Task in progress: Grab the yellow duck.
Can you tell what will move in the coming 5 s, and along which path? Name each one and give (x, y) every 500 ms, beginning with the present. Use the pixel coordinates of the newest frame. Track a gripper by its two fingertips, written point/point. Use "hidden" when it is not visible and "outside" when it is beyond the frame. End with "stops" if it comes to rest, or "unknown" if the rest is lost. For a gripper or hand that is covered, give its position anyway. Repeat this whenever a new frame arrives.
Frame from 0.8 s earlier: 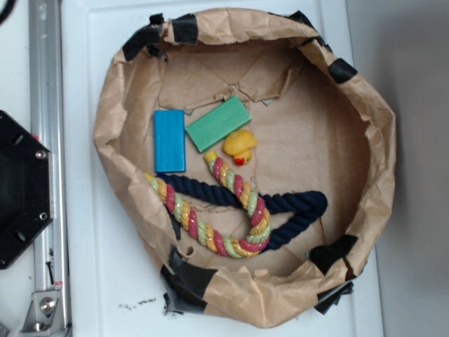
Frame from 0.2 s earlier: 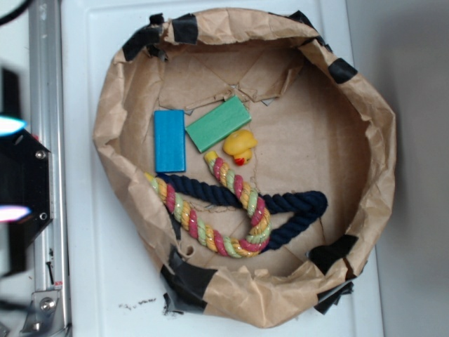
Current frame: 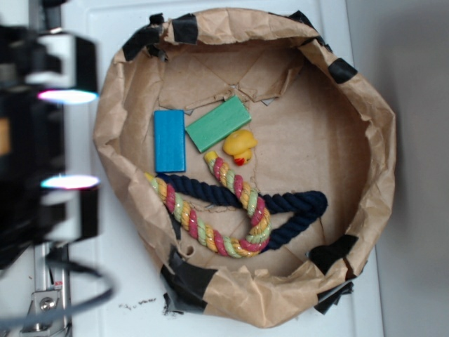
yellow rubber duck: (240, 146) hidden hidden hidden (240, 146) (244, 150) (253, 153) (260, 151) stops
green block: (218, 124) hidden hidden hidden (218, 124) (216, 130) (213, 137) (211, 139) (208, 139) hidden (208, 139)
blue block: (170, 141) hidden hidden (170, 141) (170, 141) (168, 142) (165, 143) (161, 143) stops
robot's right gripper: (90, 57)/(97, 161) (214, 70)/(216, 152) (249, 85)/(246, 157) (249, 88)/(245, 160) (241, 94)/(210, 139) (252, 102)/(219, 149) (260, 111)/(238, 151) (258, 113)/(244, 140) (250, 111)/(243, 127) (244, 107)/(237, 122) (257, 86)/(248, 111)

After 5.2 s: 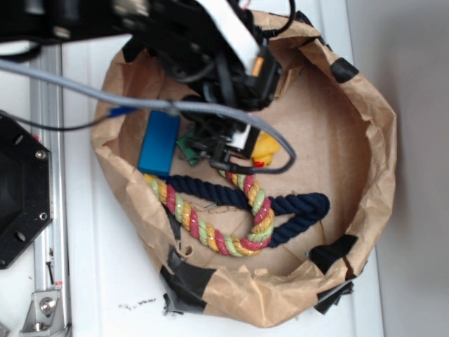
yellow rubber duck: (262, 150) (266, 148) (280, 138) (280, 146) (280, 148) (280, 148) hidden (257, 154) hidden (255, 148) (262, 145)
green block: (208, 139) (210, 138) (213, 137) (214, 136) (214, 136) (215, 136) (216, 135) (214, 135) (214, 135) (214, 135) (204, 131)
blue block: (159, 143) (160, 143) (164, 142) (165, 142) (166, 142) (166, 142) (167, 141) (166, 142) (166, 142) (166, 142) (170, 143)
robot's right gripper: (264, 80)/(253, 117) (267, 88)/(253, 145) (276, 96)/(267, 131) (279, 114)/(272, 133) (271, 116)/(265, 142) (278, 103)/(271, 155) (304, 114)/(294, 162) (297, 131)/(290, 161) (265, 122)/(261, 150) (240, 107)/(228, 159) (266, 118)/(254, 171)

